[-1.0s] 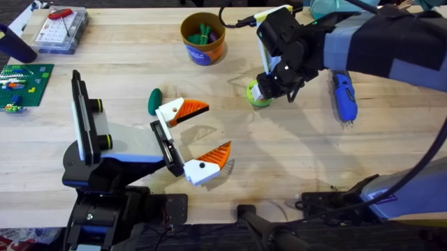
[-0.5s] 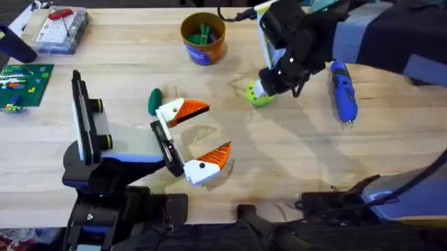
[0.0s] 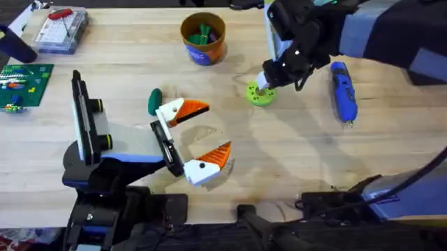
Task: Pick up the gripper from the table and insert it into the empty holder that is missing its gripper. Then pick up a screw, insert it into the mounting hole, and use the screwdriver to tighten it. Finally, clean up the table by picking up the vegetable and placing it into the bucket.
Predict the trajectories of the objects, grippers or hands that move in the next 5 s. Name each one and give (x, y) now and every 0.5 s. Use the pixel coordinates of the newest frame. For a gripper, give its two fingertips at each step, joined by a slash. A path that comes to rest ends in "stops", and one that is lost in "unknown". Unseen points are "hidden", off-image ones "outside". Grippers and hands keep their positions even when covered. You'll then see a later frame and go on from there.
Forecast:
robot's right gripper: (269, 85)/(280, 82) (266, 88)/(277, 84) (266, 88)/(277, 84) (266, 88)/(277, 84) (266, 88)/(277, 84) (266, 90)/(277, 87) (267, 89)/(277, 86) (268, 89)/(275, 87) stops

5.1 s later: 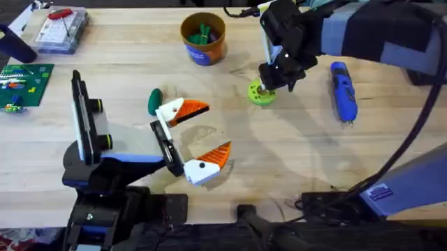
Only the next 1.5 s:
robot's right gripper: (273, 87)/(273, 87) (277, 70)/(277, 70) (271, 32)/(271, 32) (212, 53)/(212, 53)

